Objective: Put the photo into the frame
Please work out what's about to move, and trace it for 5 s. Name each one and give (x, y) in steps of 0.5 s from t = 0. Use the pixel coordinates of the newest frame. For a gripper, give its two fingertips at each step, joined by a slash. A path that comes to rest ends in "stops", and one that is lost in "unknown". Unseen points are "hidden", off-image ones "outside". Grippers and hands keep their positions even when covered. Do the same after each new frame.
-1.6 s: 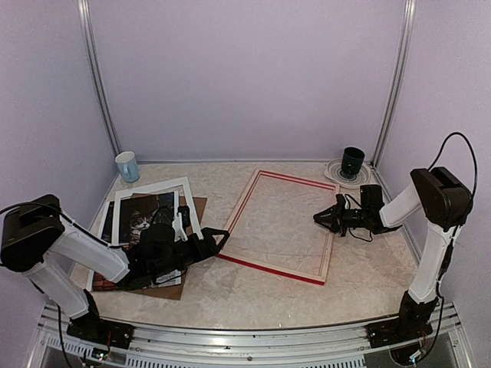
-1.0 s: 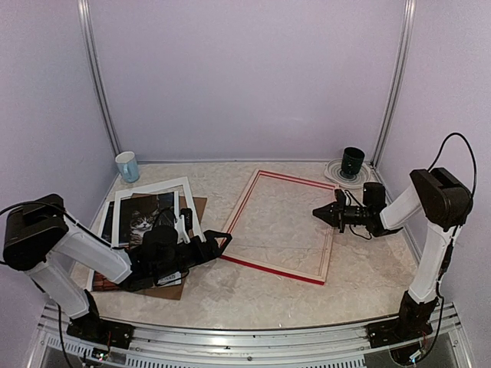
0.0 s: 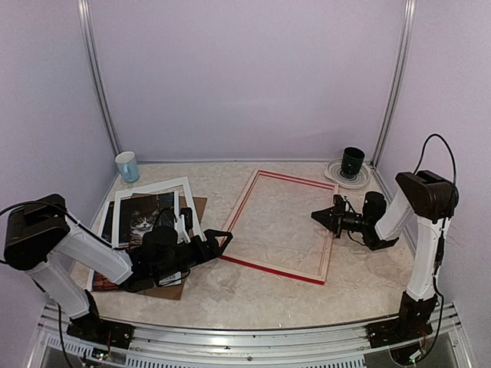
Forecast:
clear plastic sheet: (278, 211) (277, 214) (276, 217) (275, 221) (274, 221) (273, 221) (272, 221) (272, 218) (271, 216) (270, 219) (271, 222)
robot's left gripper: (213, 244)/(231, 235) (213, 244)/(231, 235) (213, 246)/(231, 237) (214, 250)/(232, 241) (215, 251)/(233, 242) (216, 254)/(234, 245) (217, 255)/(235, 246) (207, 238)/(225, 227) (202, 239)/(222, 228) stops
robot's right gripper: (312, 215)/(312, 215) (310, 219)/(310, 219) (308, 222)/(308, 222) (307, 223)/(307, 223) (307, 225)/(307, 225) (307, 226)/(307, 226) (306, 223)/(306, 223) (305, 215)/(305, 215) (306, 204)/(306, 204) (302, 224)/(302, 224) (304, 226)/(304, 226)

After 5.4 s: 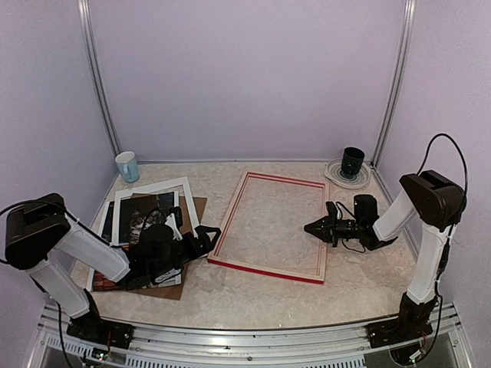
clear plastic sheet: (272, 225) (270, 219) (270, 210) (268, 219) (268, 220) stops
robot's right gripper: (306, 228)/(306, 228) (304, 221)/(304, 221) (304, 210)/(304, 210) (299, 220)/(299, 221) (300, 220)/(300, 220) (301, 222)/(301, 222) (301, 223)/(301, 224) (301, 223)/(301, 223) (300, 218)/(301, 224) (303, 210)/(305, 220) (302, 212)/(303, 216)

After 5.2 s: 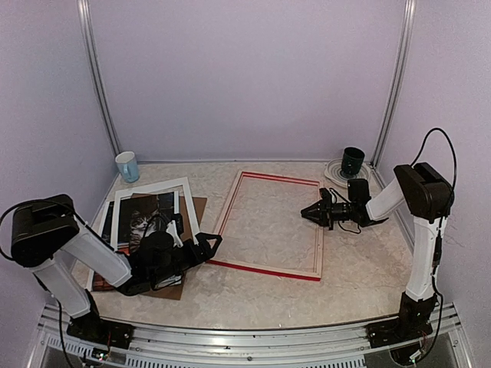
clear plastic sheet: (269, 222) (269, 212) (267, 204) (264, 208) (262, 212) (264, 214) (266, 217) stops
robot's left gripper: (202, 248)/(221, 238) (203, 248)/(222, 238) (202, 244)/(220, 234) (184, 238)/(201, 225) (176, 237)/(193, 223) (176, 239)/(194, 226) (178, 242)/(196, 230) stops
robot's right gripper: (302, 212)/(303, 214) (302, 199)/(302, 200) (297, 186)/(297, 187) (286, 163)/(285, 163) (286, 200)/(286, 200) (294, 204)/(294, 205) (297, 208)/(297, 209) stops

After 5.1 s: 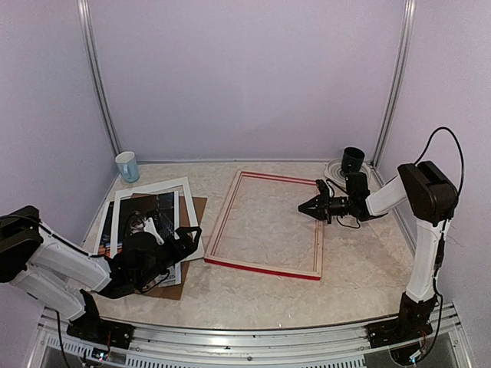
robot's right gripper: (300, 208)/(300, 209) (301, 211)/(301, 211) (301, 213)/(301, 214) (302, 214)/(302, 215) (302, 215)/(302, 216) (303, 216)/(303, 216) (304, 215)/(304, 215) (304, 215)/(304, 216) (304, 215)/(304, 216) (304, 214)/(305, 218) (304, 213)/(307, 220)

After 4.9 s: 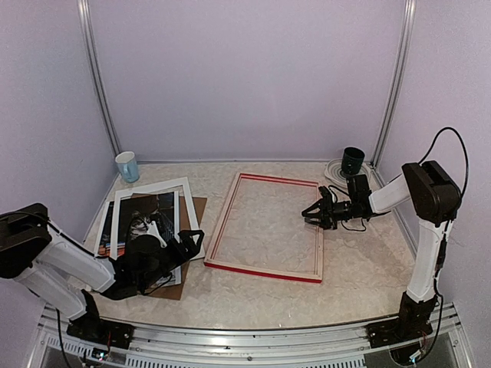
robot's left gripper: (184, 245)/(203, 232) (185, 245)/(203, 232) (186, 245)/(204, 233) (188, 244)/(206, 232) (201, 241)/(221, 230) (206, 246)/(226, 236) (209, 245)/(229, 236) (214, 245)/(232, 236) (221, 250)/(239, 242) (221, 248)/(239, 240) (214, 234)/(236, 226)
robot's right gripper: (303, 214)/(306, 220) (306, 212)/(311, 219) (313, 213)/(321, 219) (316, 212)/(326, 218) (310, 213)/(320, 219) (306, 210)/(317, 215) (304, 207)/(316, 211) (302, 205)/(317, 208) (299, 209)/(316, 211) (303, 201)/(322, 202) (297, 200)/(322, 199)

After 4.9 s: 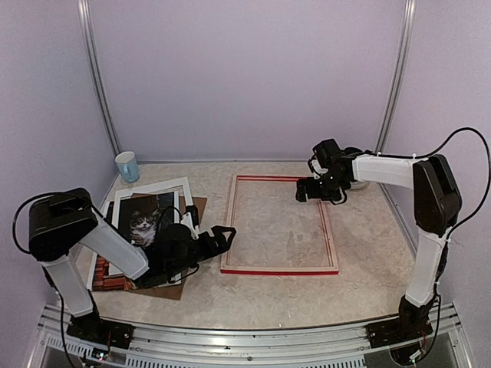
robot's left gripper: (214, 239)/(235, 231) (215, 226)/(241, 218) (217, 233)/(245, 228) (225, 229)/(254, 228) (228, 226)/(257, 229) (221, 230)/(251, 234) (214, 222)/(245, 224) (206, 208)/(232, 205) (211, 213)/(235, 211) stops
robot's right gripper: (297, 198)/(322, 198) (303, 204)/(328, 203) (315, 205)/(330, 207) (316, 207)/(332, 209) (314, 209)/(332, 210) (300, 192)/(321, 192) (279, 184)/(298, 183) (265, 178)/(280, 177) (254, 181)/(267, 182) (251, 182)/(264, 184) (246, 183)/(258, 185)

